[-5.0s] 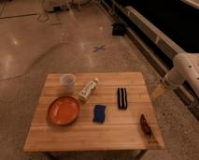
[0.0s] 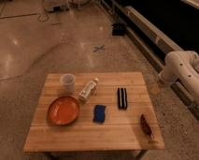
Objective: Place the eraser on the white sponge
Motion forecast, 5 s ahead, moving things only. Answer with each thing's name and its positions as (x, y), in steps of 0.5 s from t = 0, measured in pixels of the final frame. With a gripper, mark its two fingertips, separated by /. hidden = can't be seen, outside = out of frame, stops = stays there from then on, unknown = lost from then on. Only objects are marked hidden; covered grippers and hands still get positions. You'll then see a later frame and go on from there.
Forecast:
robot's right gripper: (157, 88)/(150, 95) (156, 89)/(150, 96) (156, 89)/(149, 96) (152, 89)/(146, 96) (152, 89)/(146, 96) (154, 89)/(147, 96) (151, 89)/(144, 96) (151, 89)/(145, 96) (153, 89)/(146, 96) (152, 89)/(146, 96) (144, 89)/(138, 95)

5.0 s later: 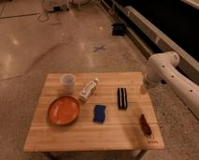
robot's right gripper: (144, 89)/(138, 95) (146, 87)/(140, 95) (145, 87)/(139, 94) (146, 86)/(140, 93) (144, 86)/(138, 93) (141, 86)/(135, 93) (140, 86)/(136, 93) (140, 87)/(135, 95) (138, 87)/(134, 95) (138, 89)/(133, 97) (134, 90)/(130, 98)

